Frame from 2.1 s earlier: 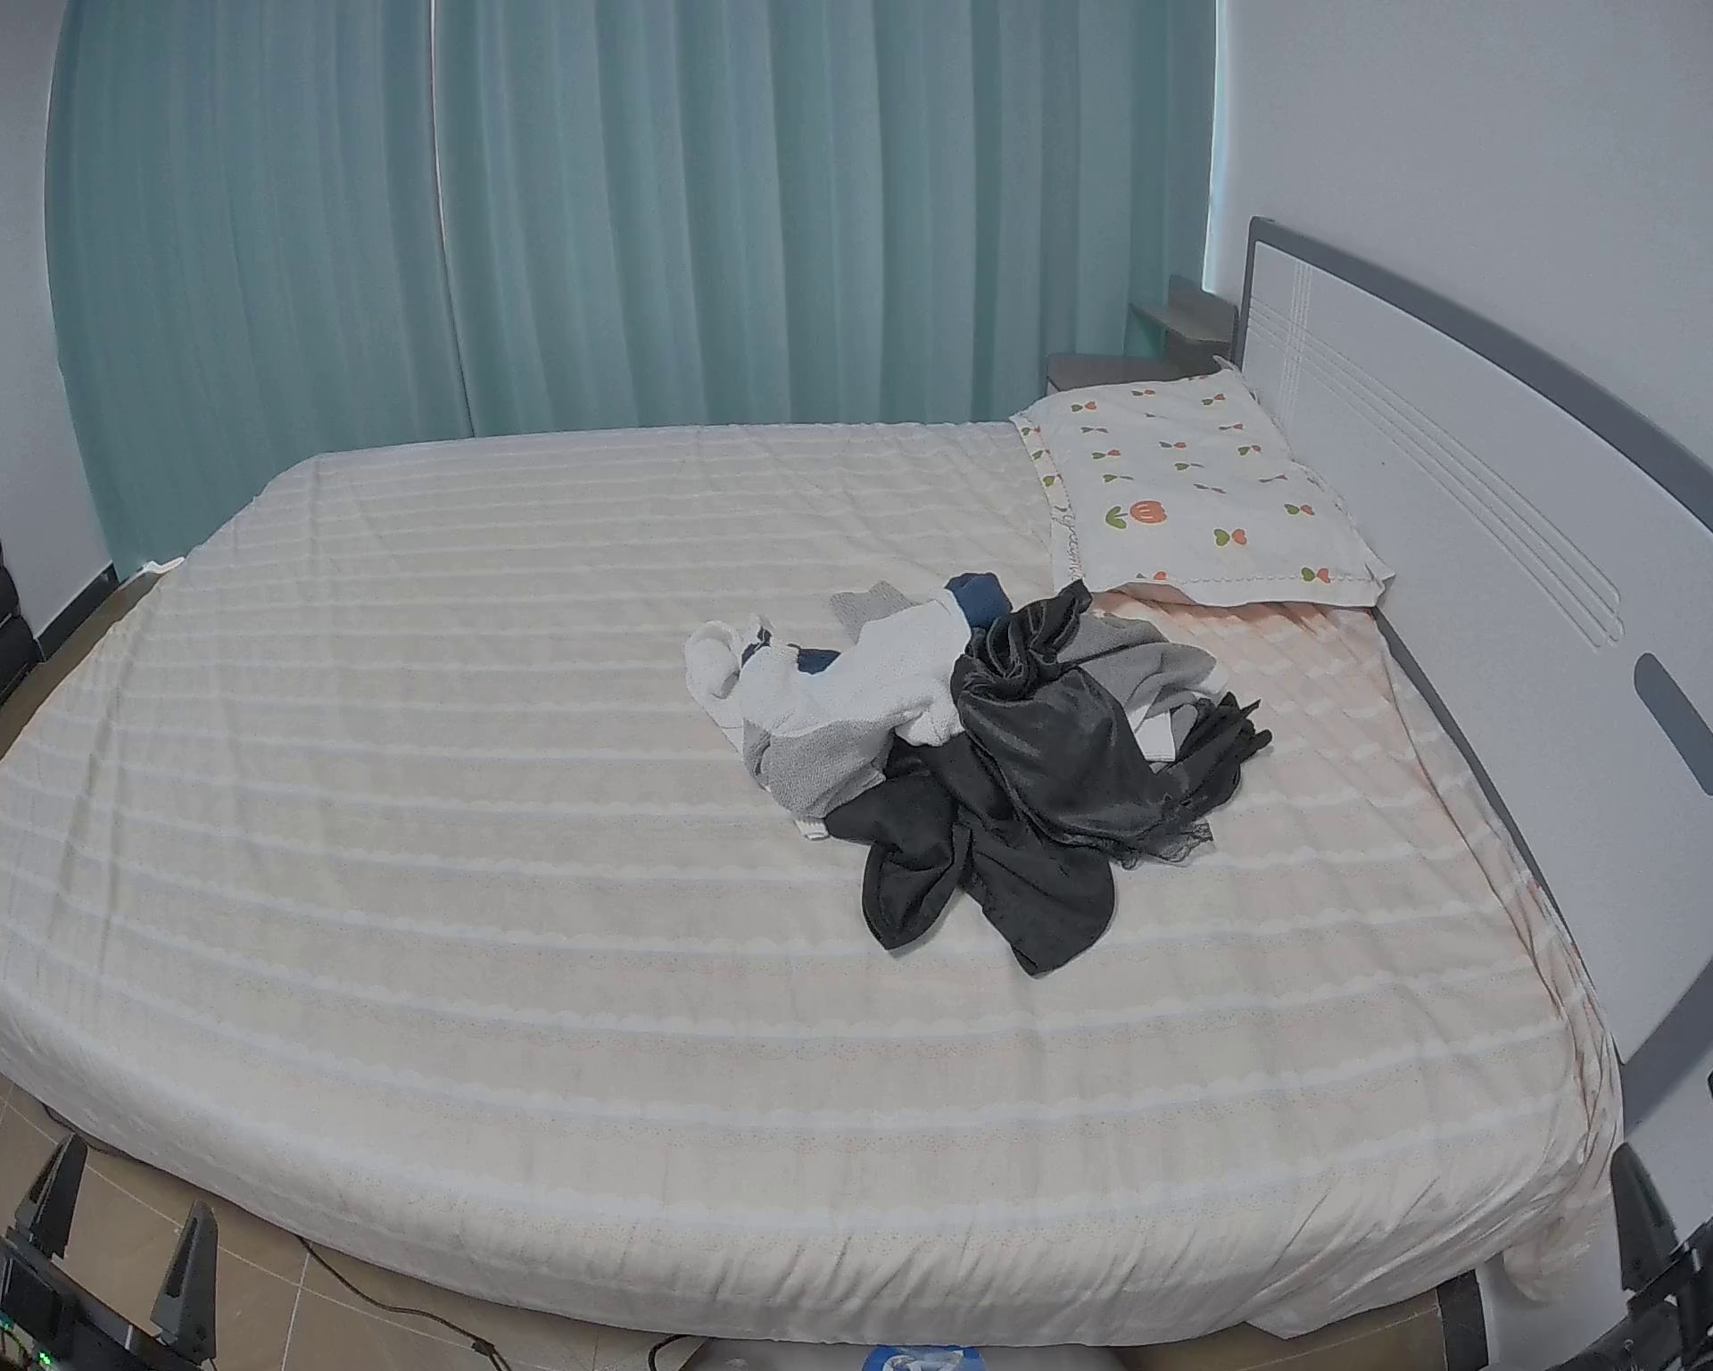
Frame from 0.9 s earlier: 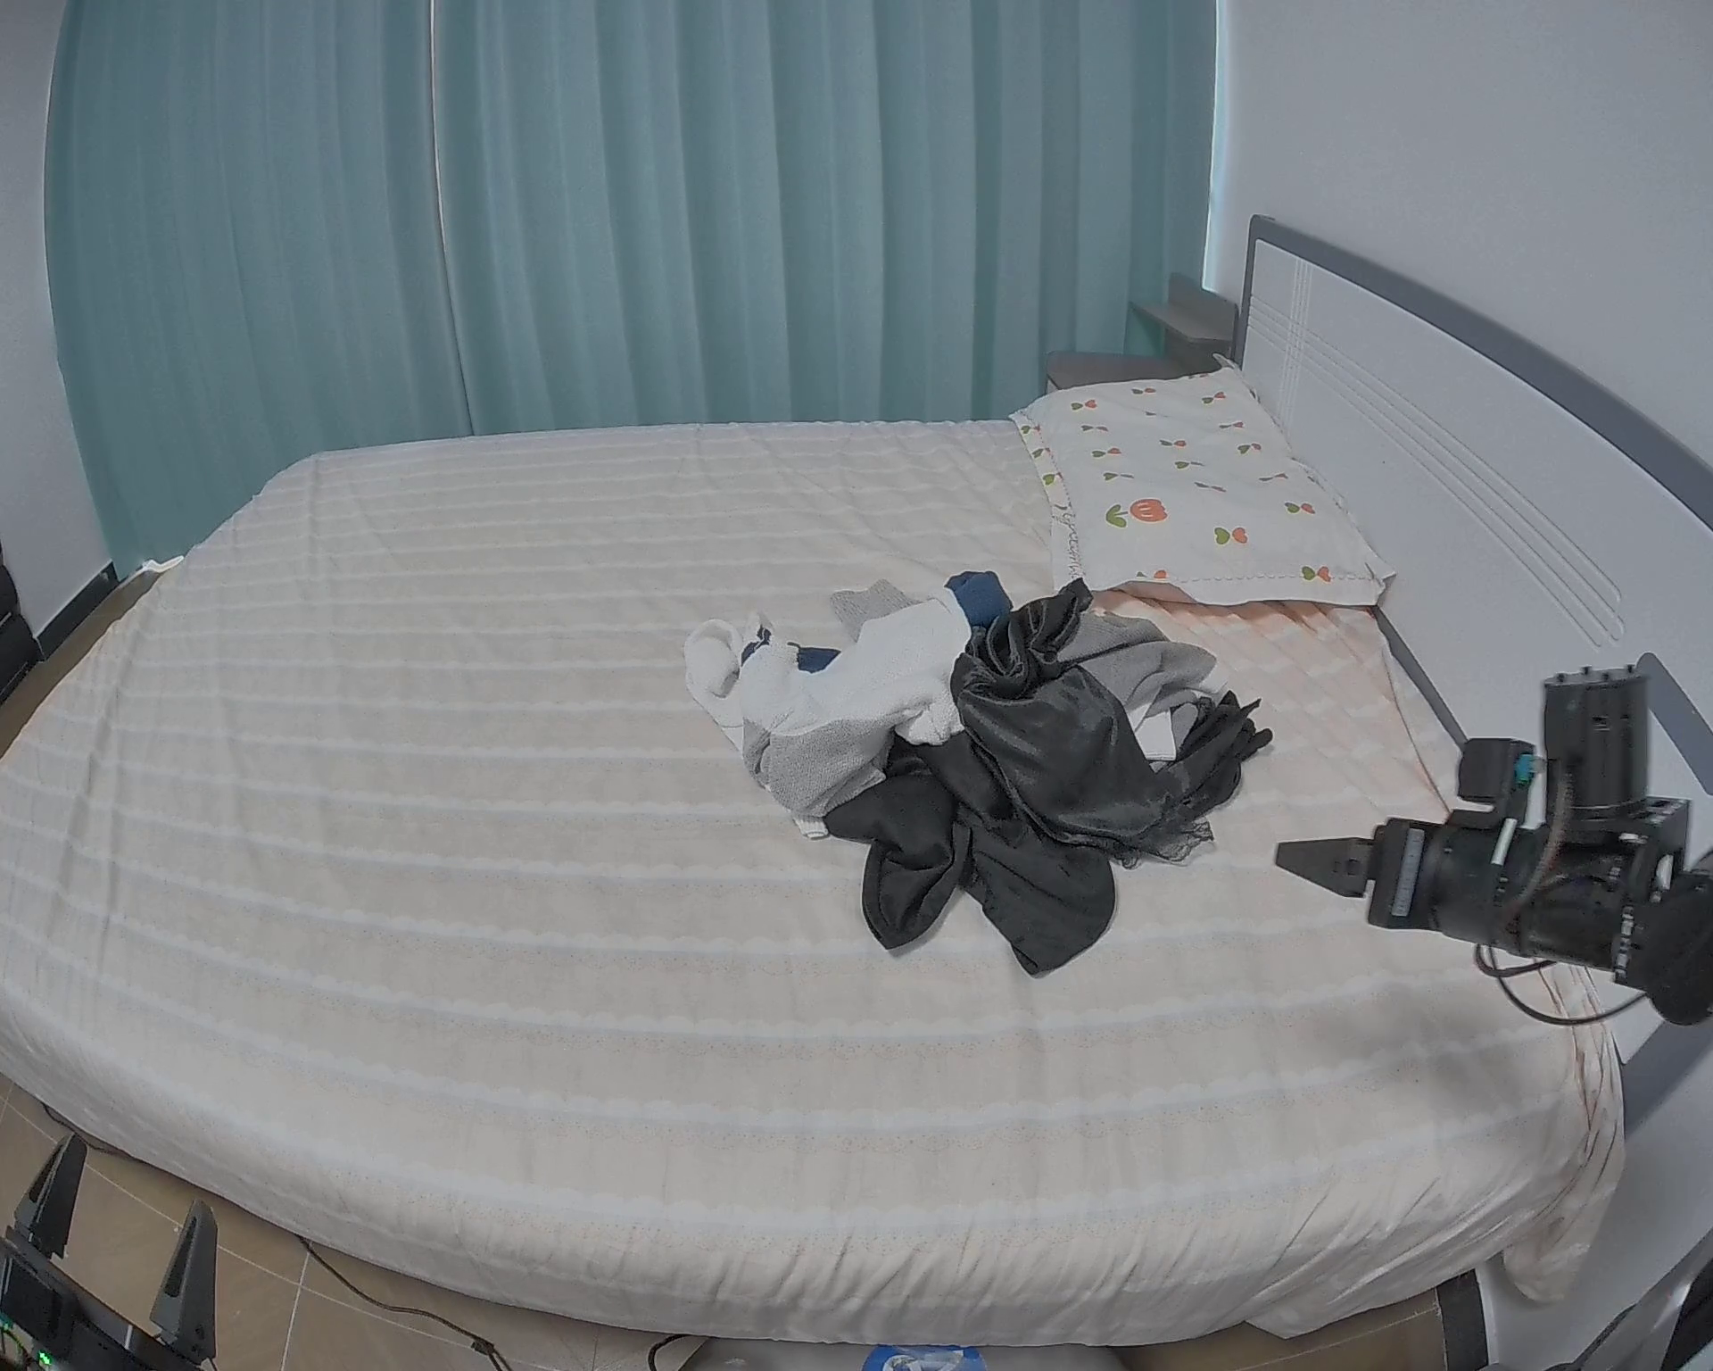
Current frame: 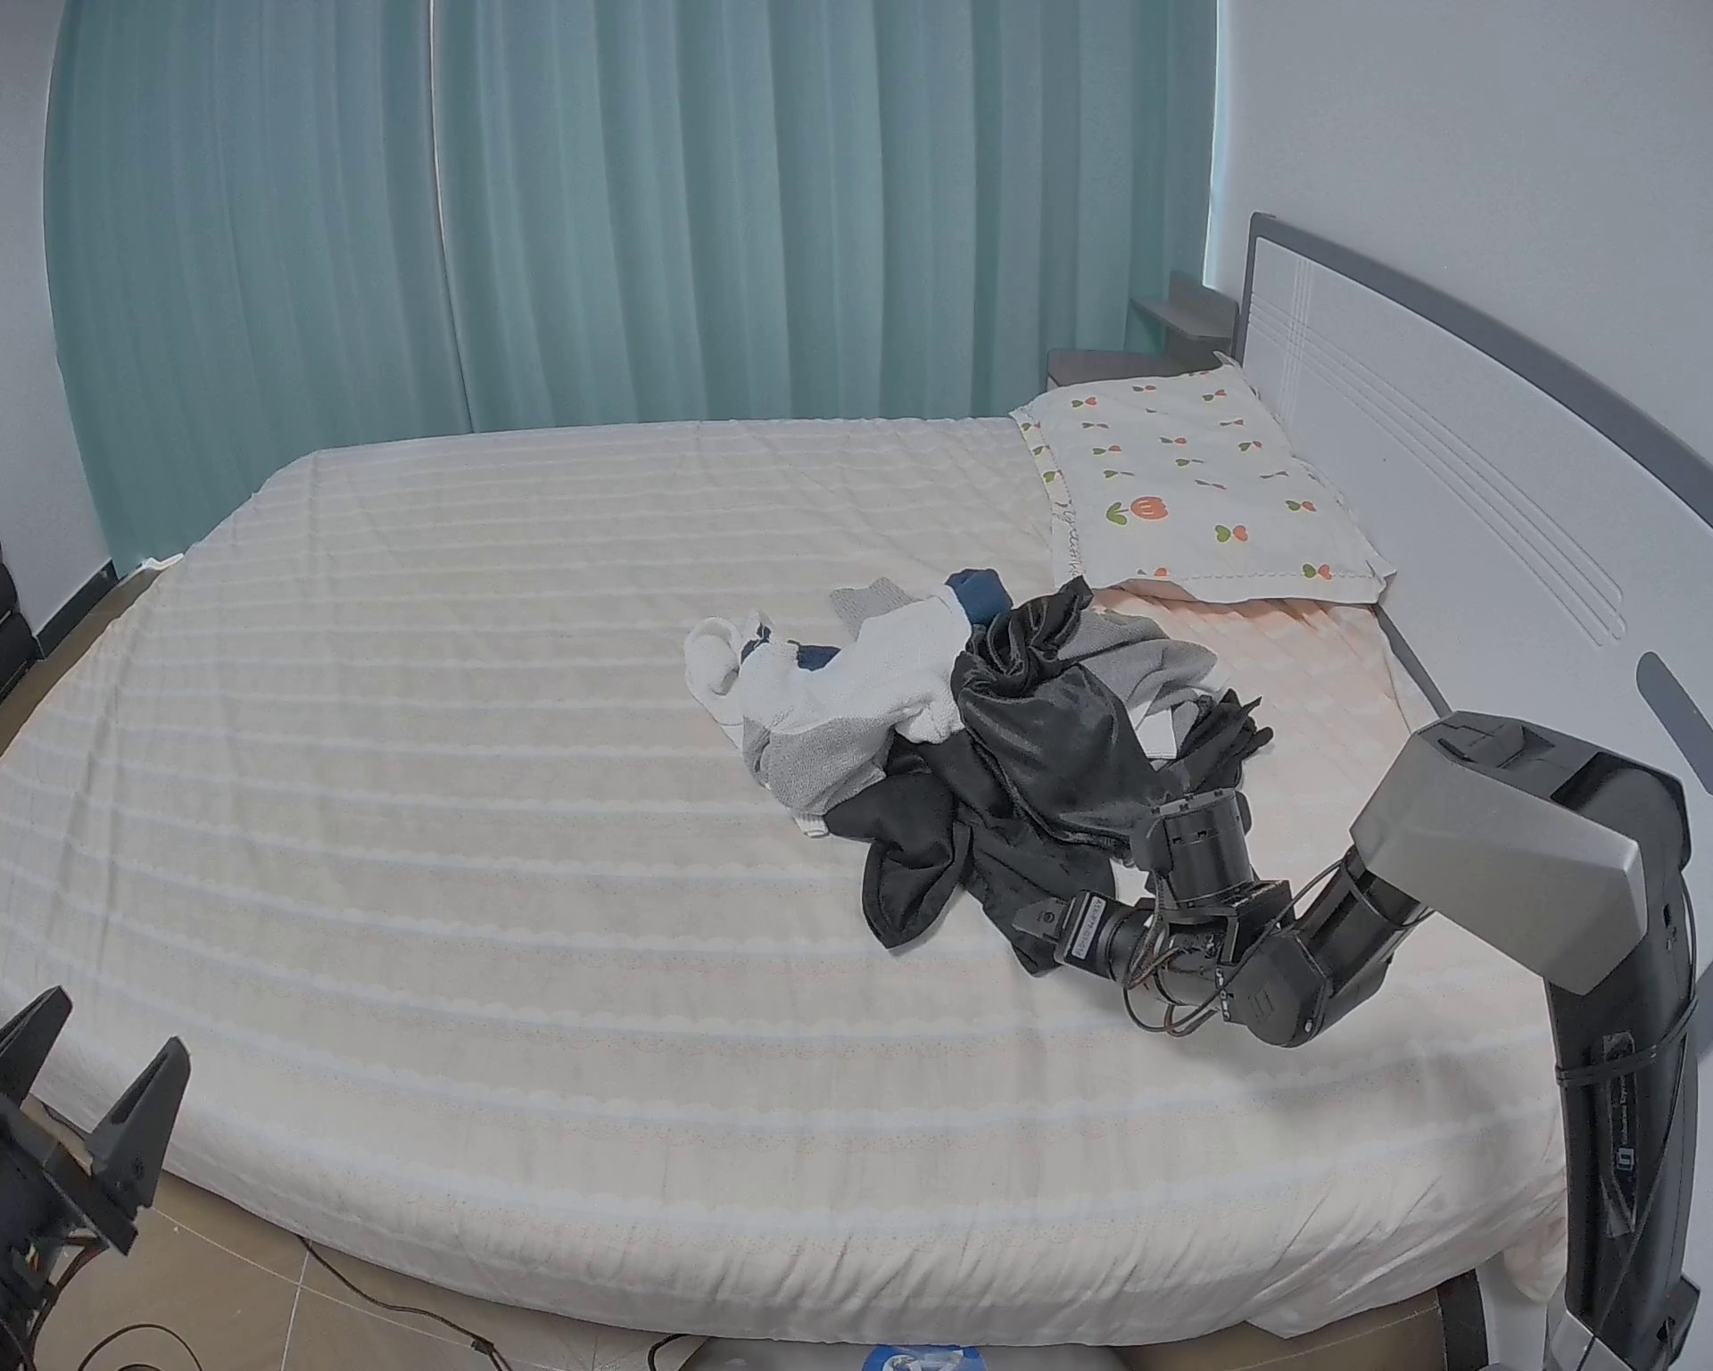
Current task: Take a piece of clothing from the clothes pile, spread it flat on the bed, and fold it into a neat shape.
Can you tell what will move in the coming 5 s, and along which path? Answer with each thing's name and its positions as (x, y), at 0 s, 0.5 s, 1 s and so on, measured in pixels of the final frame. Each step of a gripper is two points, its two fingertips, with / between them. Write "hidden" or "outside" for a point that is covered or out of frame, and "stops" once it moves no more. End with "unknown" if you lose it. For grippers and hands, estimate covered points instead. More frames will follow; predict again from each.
black T-shirt: (980, 846) (980, 846) (980, 846) (982, 848) (982, 852) (982, 852) (982, 852) (982, 848) (982, 833) (975, 839) (952, 890)
robot's left gripper: (68, 995)/(180, 1047) (220, 962)/(331, 977) (430, 945)/(550, 917) (705, 915)/(822, 856) (808, 912)/(910, 857) (865, 917)/(962, 862) (863, 917)/(957, 860) (895, 921)/(902, 916) (868, 862)/(873, 857) (793, 681)/(798, 674) (746, 747)/(750, 739)
robot's right gripper: (1026, 910)/(1122, 951) (994, 883)/(1079, 925) (1053, 900)/(1057, 904) (1112, 919)/(1116, 923) (1132, 920)/(1136, 924) (1128, 927)/(1132, 931) (1128, 929)/(1132, 932) (1118, 920)/(1121, 924) (1137, 871)/(1140, 875) (1236, 620)/(1237, 626) (1131, 775)/(1133, 779)

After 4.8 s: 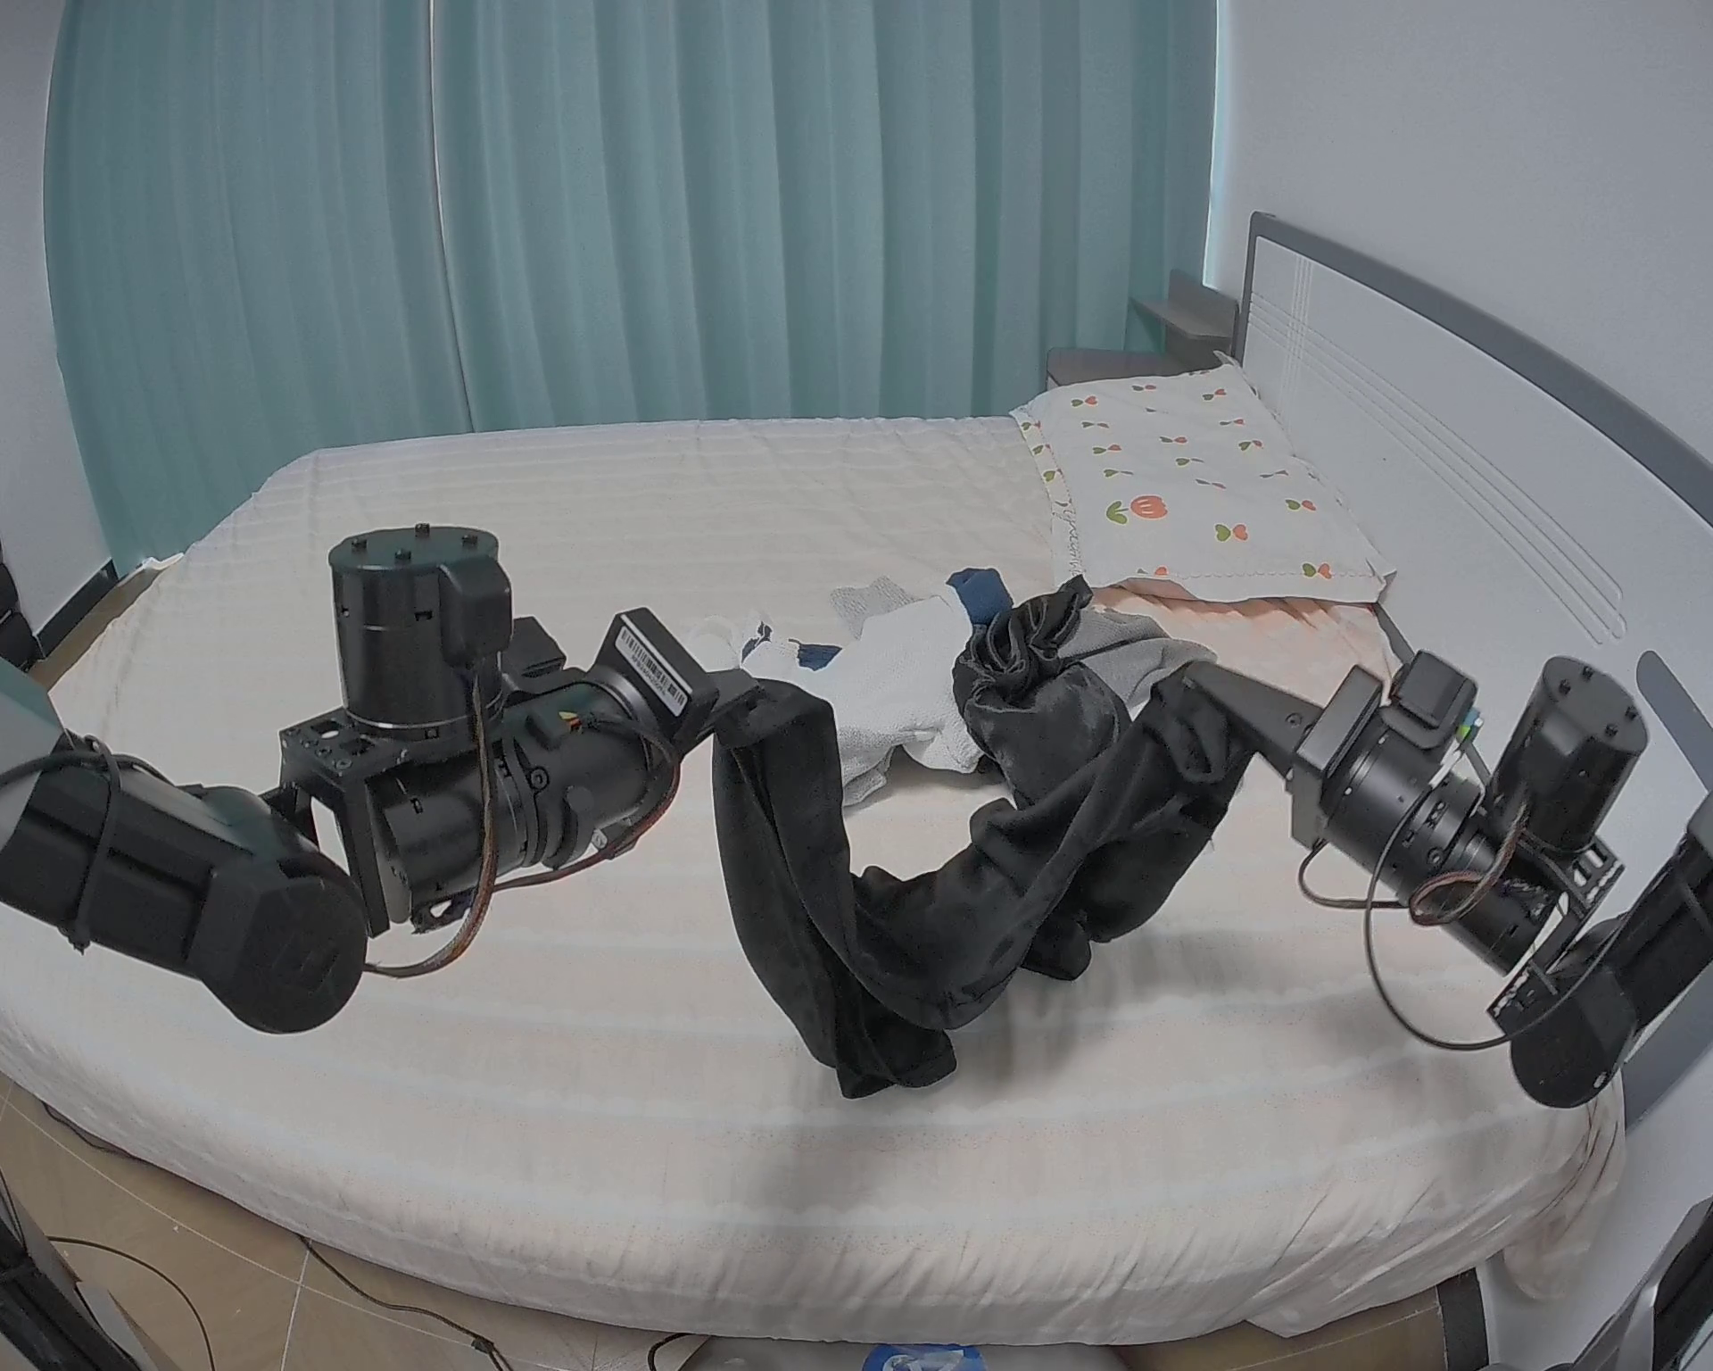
black T-shirt: (964, 873) (934, 915) (918, 924) (926, 916) (950, 905) (950, 916) (939, 927) (920, 942) (915, 958) (911, 956) (915, 916)
robot's left gripper: (747, 693)/(751, 686) (759, 819)/(763, 812) (754, 824)/(757, 816) (745, 816)/(748, 809) (735, 797)/(739, 790) (709, 761)/(712, 753) (684, 737)/(687, 729) (648, 712)/(651, 703) (636, 708)/(639, 700) (636, 737)/(639, 729) (582, 684)/(584, 675)
robot's right gripper: (1200, 666)/(1201, 671) (1099, 851)/(1101, 855) (1091, 863)/(1094, 866) (1084, 831)/(1087, 835) (1081, 793)/(1085, 797) (1054, 756)/(1058, 759) (1033, 714)/(1038, 718) (1000, 688)/(1005, 691) (1006, 706)/(1011, 710) (1037, 769)/(1041, 773) (1172, 709)/(1176, 713)

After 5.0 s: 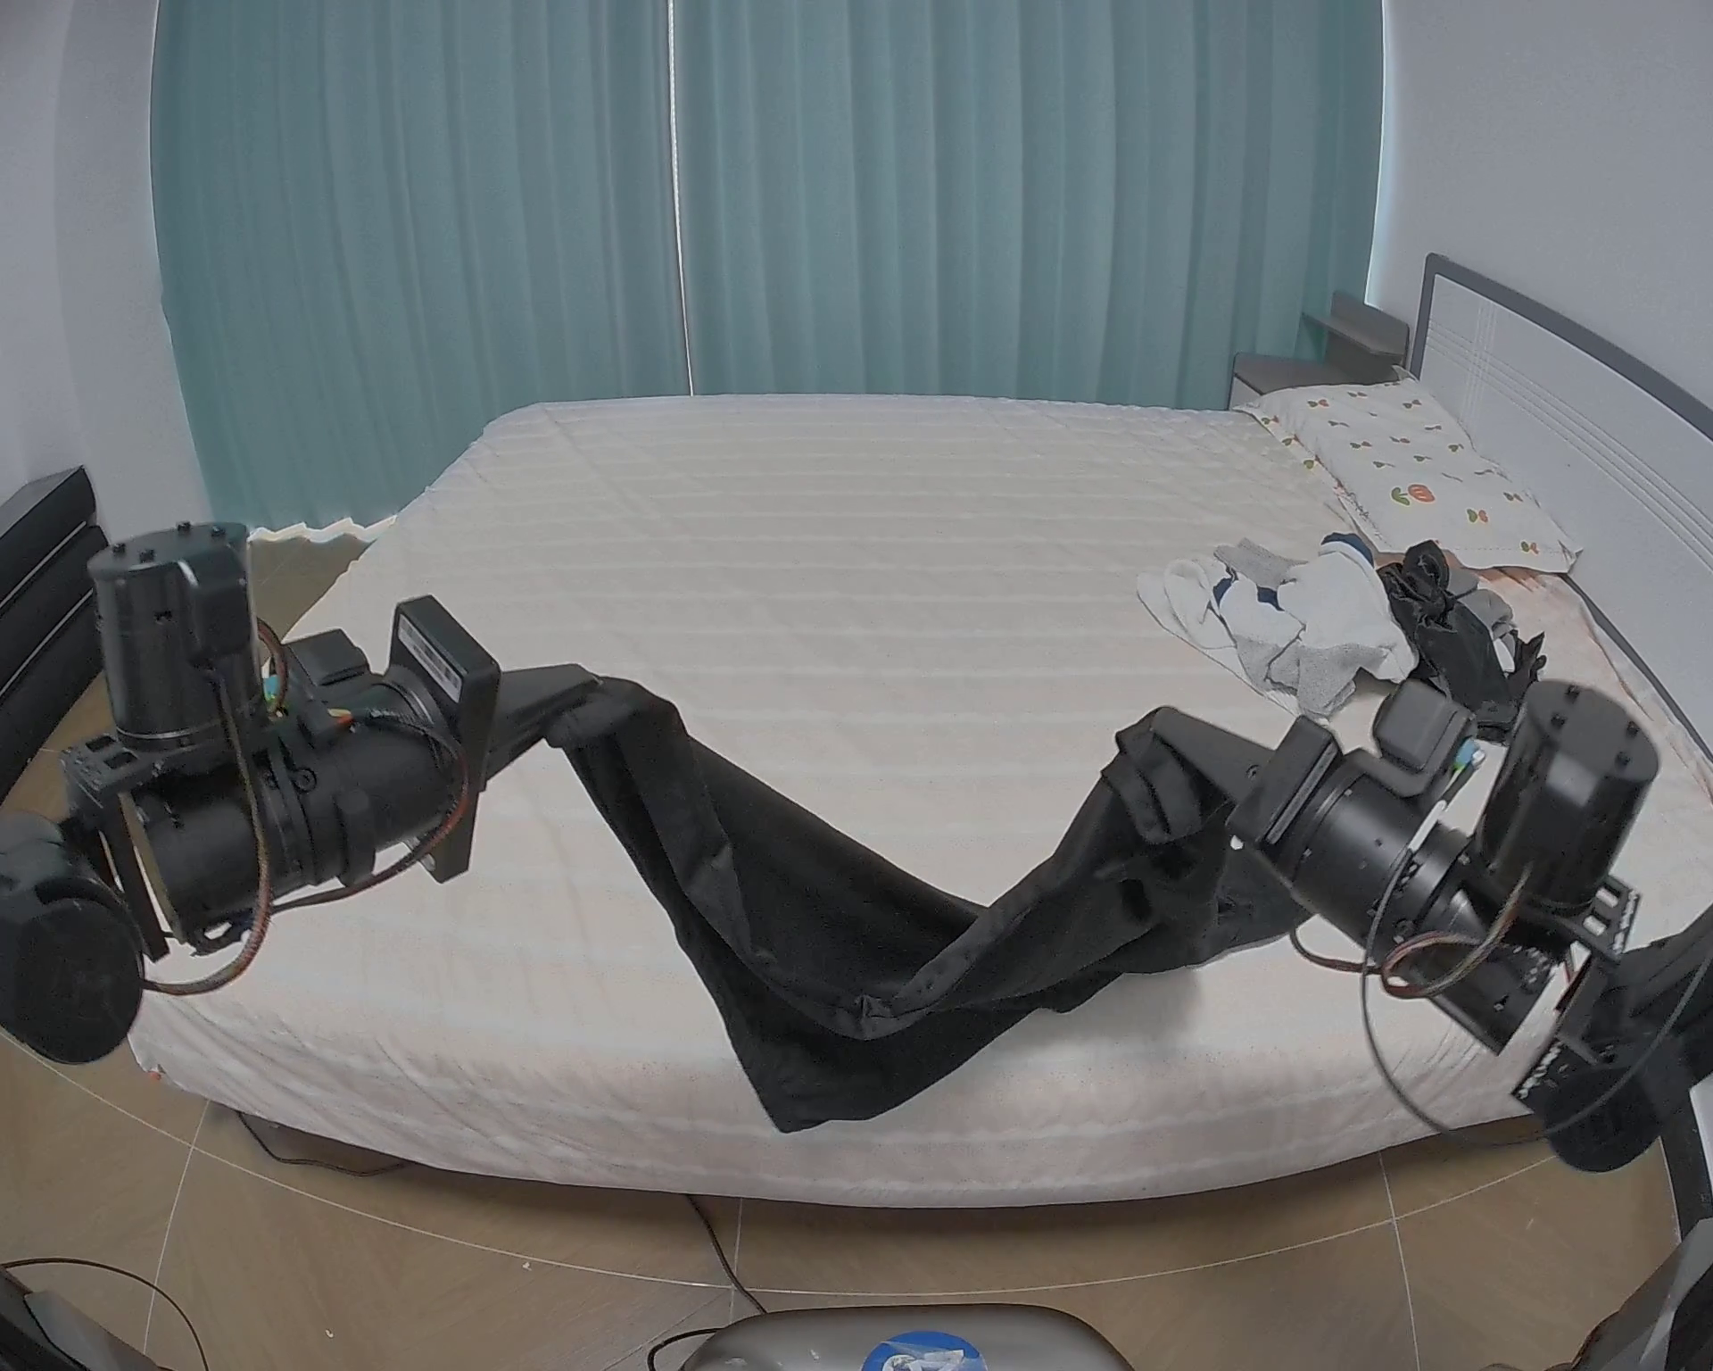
black T-shirt: (915, 916) (937, 747) (923, 734) (908, 868) (901, 946) (900, 987) (899, 1020) stops
robot's left gripper: (582, 684)/(584, 675) (477, 450)/(479, 439) (508, 438)/(510, 429) (582, 572)/(584, 565) (618, 671)/(620, 665) (615, 720)/(635, 651) (578, 742)/(606, 634) (532, 692)/(564, 588) (577, 799)/(623, 694) (549, 751)/(578, 636) (525, 815)/(555, 694)
robot's right gripper: (1172, 709)/(1176, 713) (1373, 169)/(1376, 180) (1244, 223)/(1248, 230) (1185, 424)/(1188, 429) (1153, 584)/(1157, 589) (1123, 634)/(1163, 678) (1121, 671)/(1195, 732) (1116, 726)/(1195, 784) (1103, 755)/(1186, 809) (1093, 777)/(1178, 828) (1051, 807)/(1148, 839)

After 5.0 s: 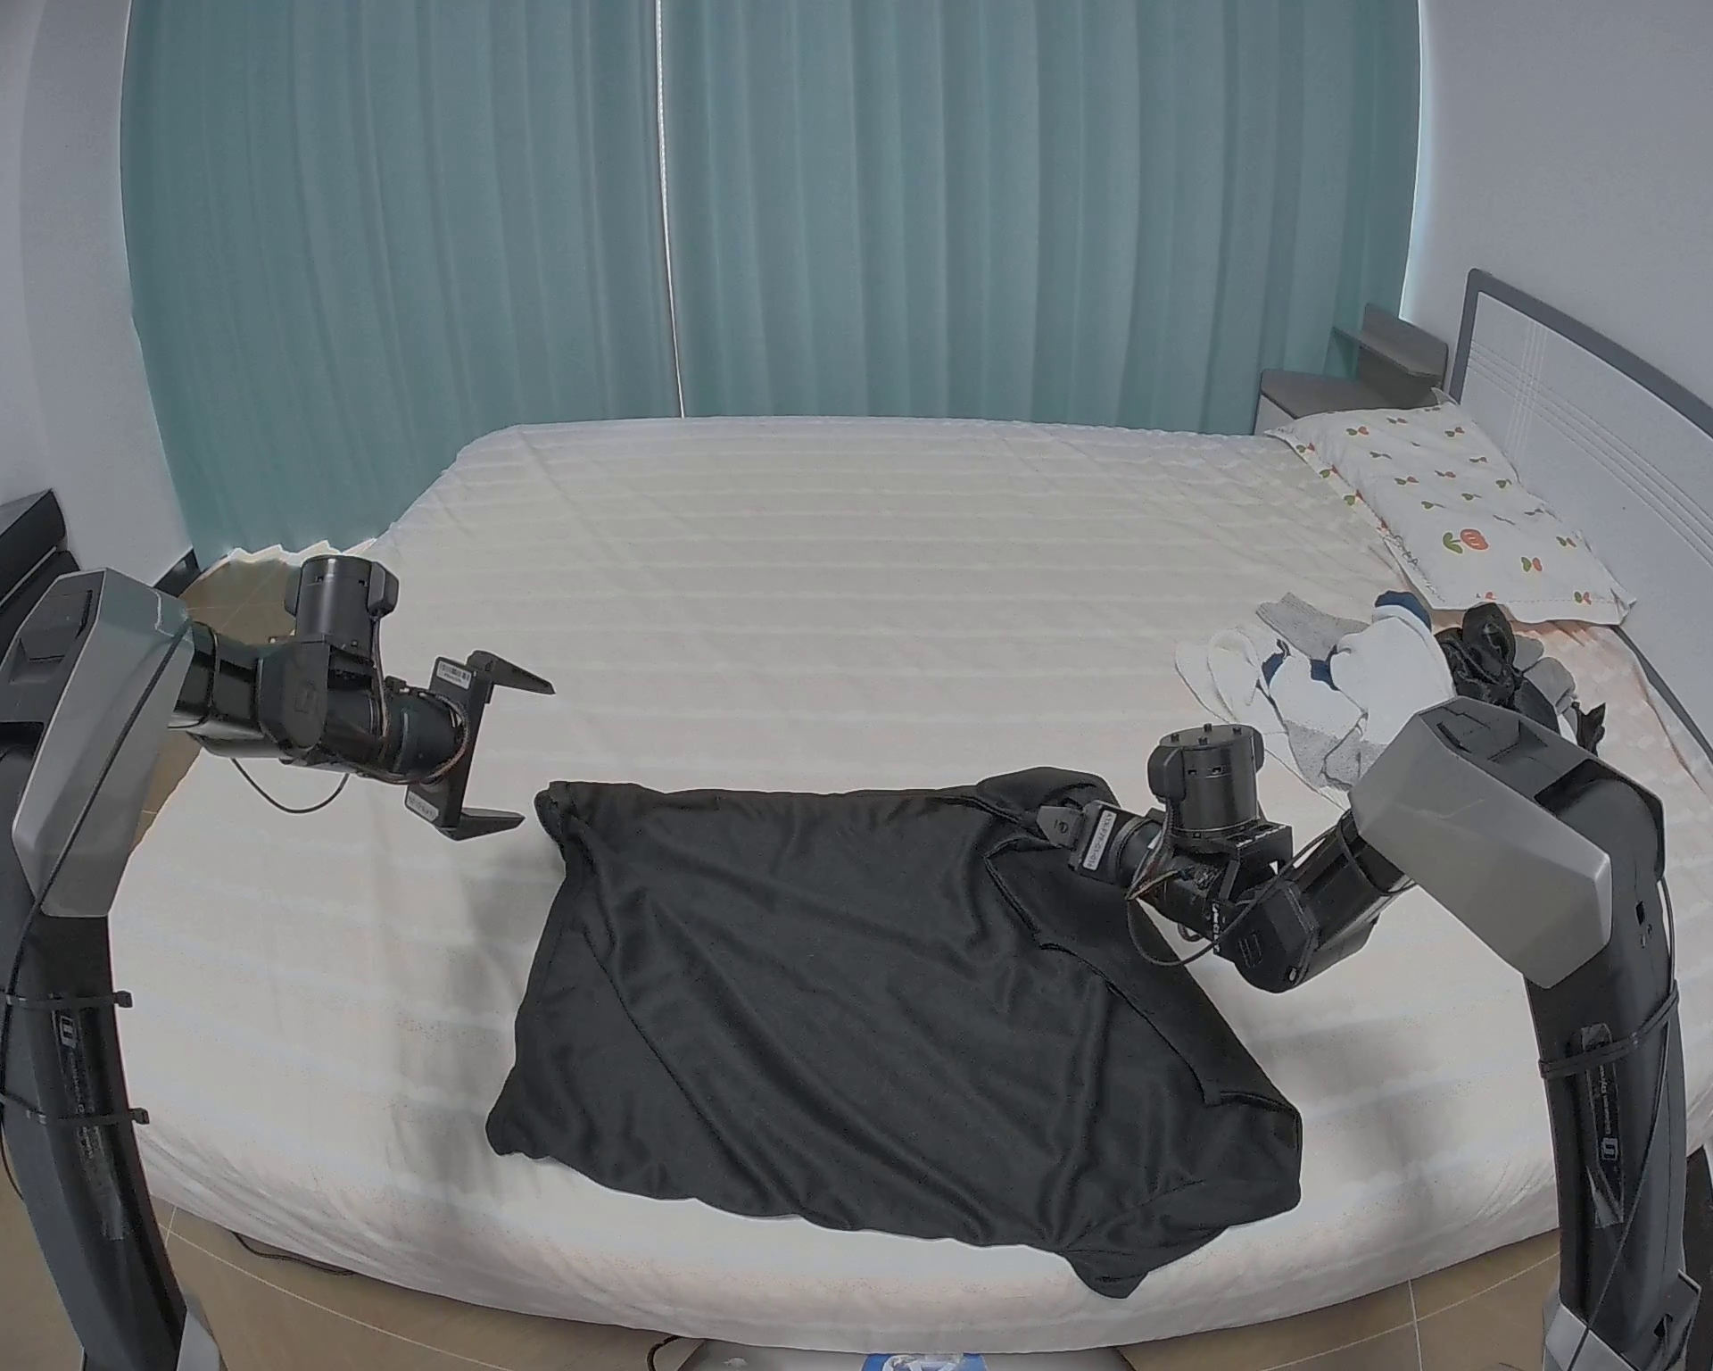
black T-shirt: (894, 1018) (894, 1018) (894, 1018) (897, 1016) (906, 1010) (913, 1005) (915, 1004) (914, 990) (912, 962) stops
robot's left gripper: (525, 815)/(555, 694) (519, 852)/(540, 736) (521, 893)/(543, 780) (522, 897)/(544, 784) (522, 898)/(544, 785) (522, 898)/(544, 785) (523, 898)/(546, 786) (521, 917)/(546, 805) (519, 1039)/(585, 954) (504, 1071)/(595, 1009) (535, 1070)/(575, 1048)
robot's right gripper: (1051, 807)/(1148, 839) (1014, 867)/(1120, 883) (998, 892)/(1084, 899) (1061, 865)/(1067, 865) (1183, 776)/(1188, 778) (1235, 796)/(1239, 798) (1214, 799)/(1263, 825) (1226, 826)/(1305, 875) (1255, 908)/(1333, 957) (1239, 945)/(1315, 995) (1219, 985)/(1299, 1031)

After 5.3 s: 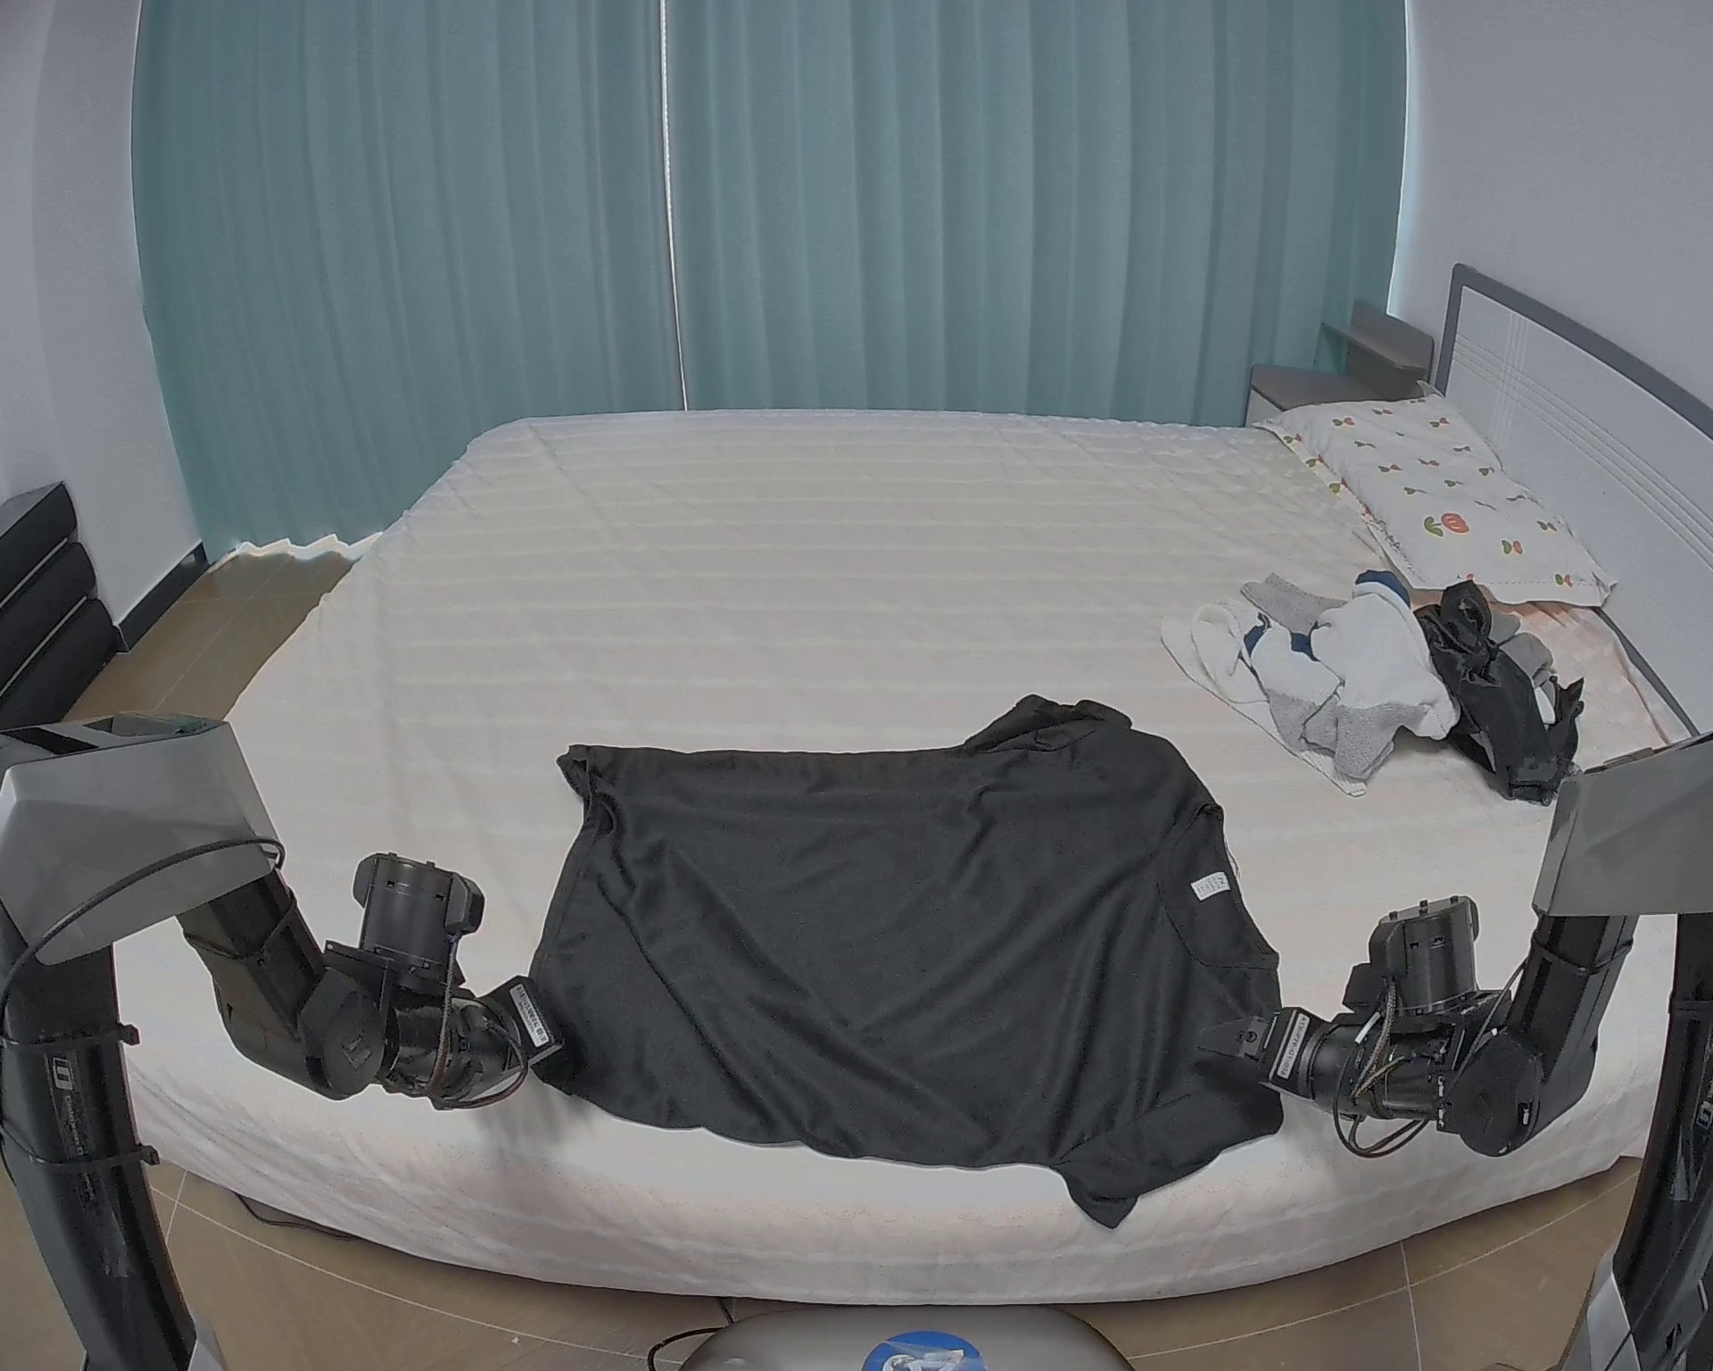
robot's left gripper: (543, 1049)/(548, 1046) (523, 1030)/(528, 1027) (513, 1018)/(517, 1015) (521, 1003)/(525, 999) (523, 1000)/(528, 996) (524, 1002)/(528, 998) (527, 1008)/(532, 1004) (495, 1051)/(563, 1008) (513, 1072)/(609, 1025) (549, 1082)/(554, 1080) (495, 1160)/(502, 1159)
robot's right gripper: (1207, 1031)/(1290, 1071) (1209, 1029)/(1292, 1067) (1245, 1001)/(1249, 1003) (1236, 886)/(1240, 889) (1203, 872)/(1274, 920) (1200, 979)/(1274, 1022) (1233, 1054)/(1238, 1056) (1289, 1109)/(1293, 1110) (1291, 1112)/(1295, 1114) (1294, 1127)/(1298, 1128) (1304, 1198)/(1309, 1198)

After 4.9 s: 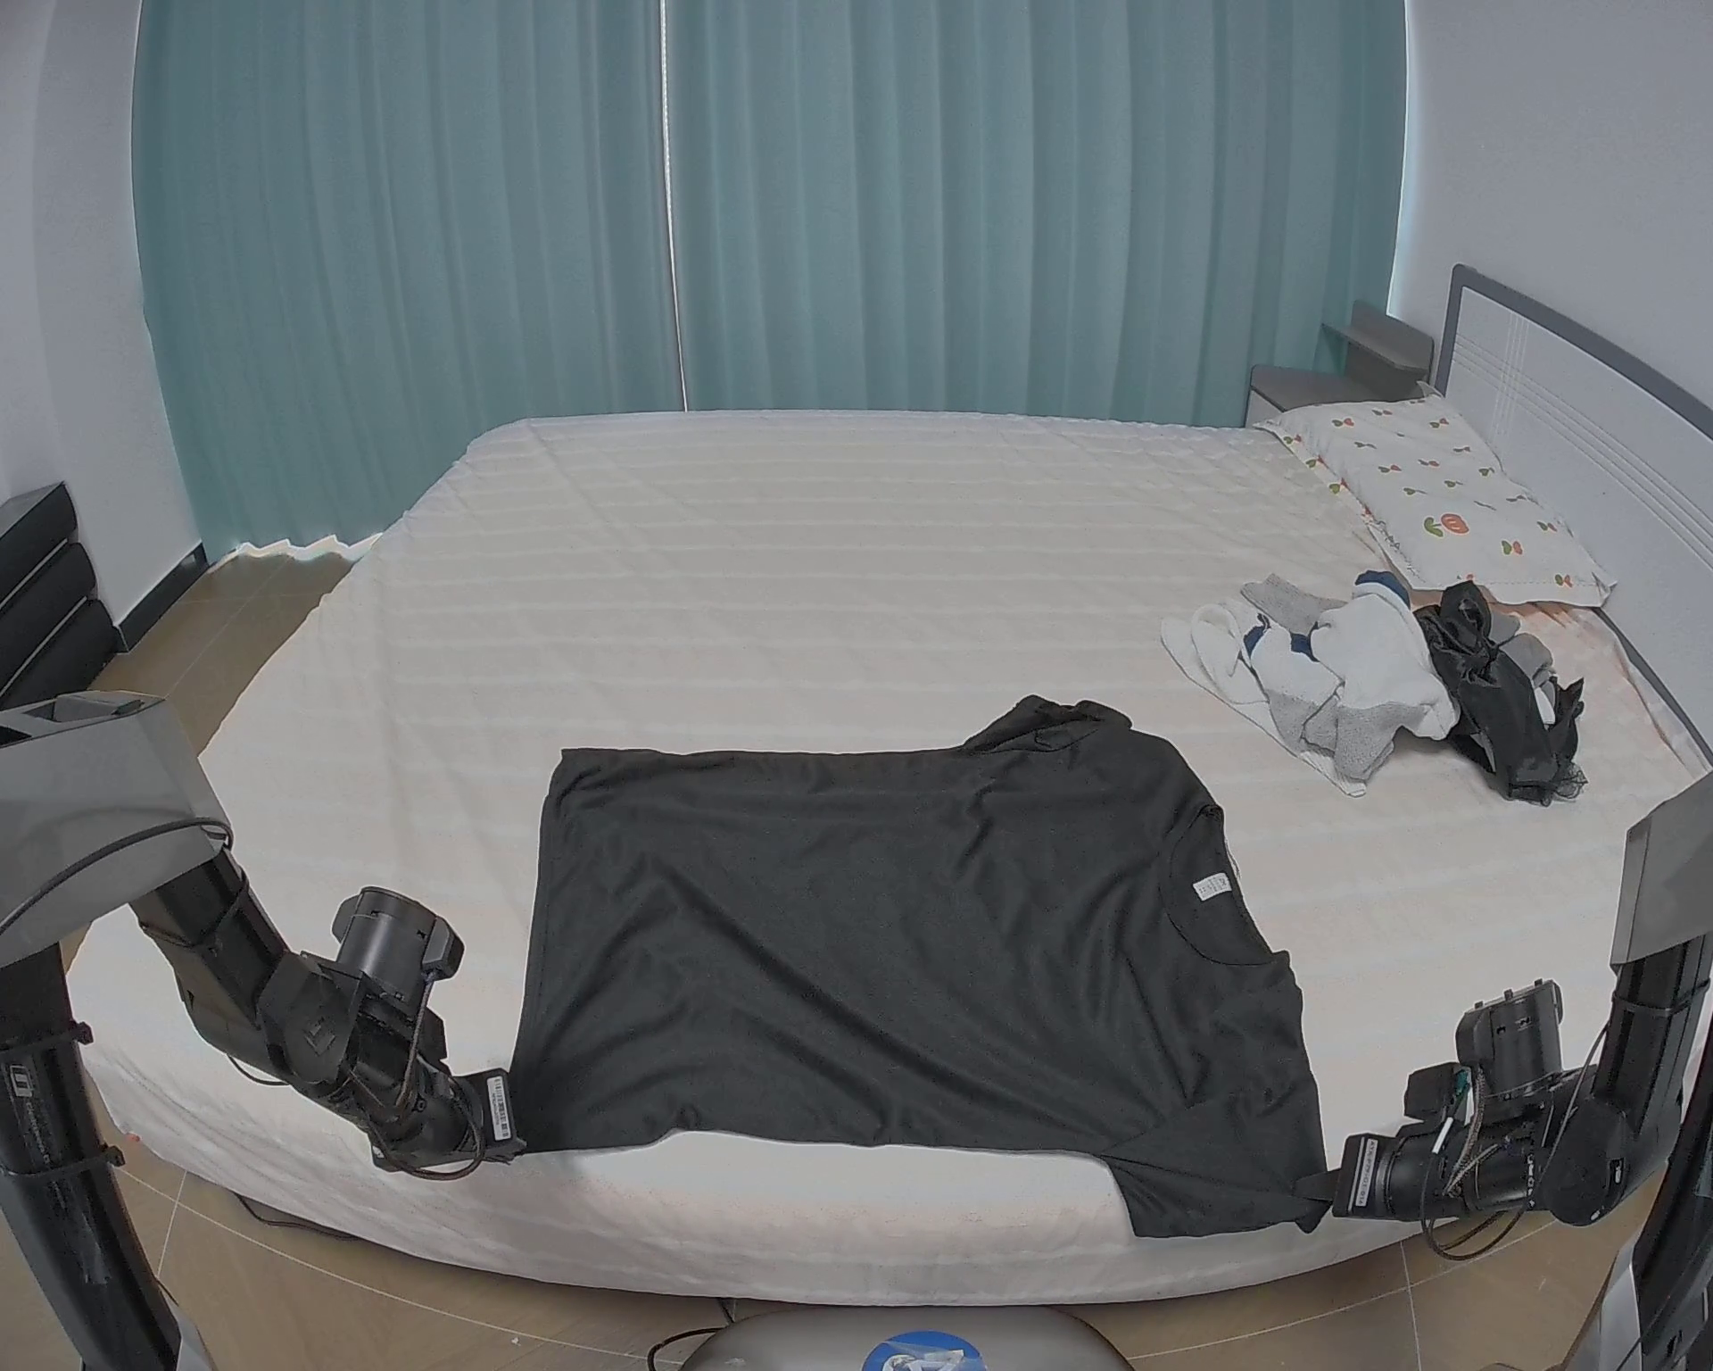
black T-shirt: (923, 959) (923, 968) (923, 972) (930, 971) (943, 981) (953, 1011) (963, 1040) stops
robot's left gripper: (505, 1151)/(512, 1150) (466, 1143)/(473, 1142) (443, 1121)/(552, 1091) (464, 1046)/(552, 984) (452, 1021)/(534, 954) (462, 1024)/(538, 945) (475, 1025)/(552, 946) (480, 1030)/(557, 951) (484, 1037)/(563, 959) stops
robot's right gripper: (1302, 1181)/(1307, 1182) (1305, 1237)/(1310, 1237) (1263, 1109)/(1346, 1119) (1250, 1008)/(1325, 1035) (1185, 907)/(1257, 961) (1162, 858)/(1231, 920) (1115, 793)/(1183, 863) (1090, 748)/(1157, 817) (1076, 709)/(1143, 777) (1084, 705)/(1151, 771) (1184, 744)/(1261, 787)

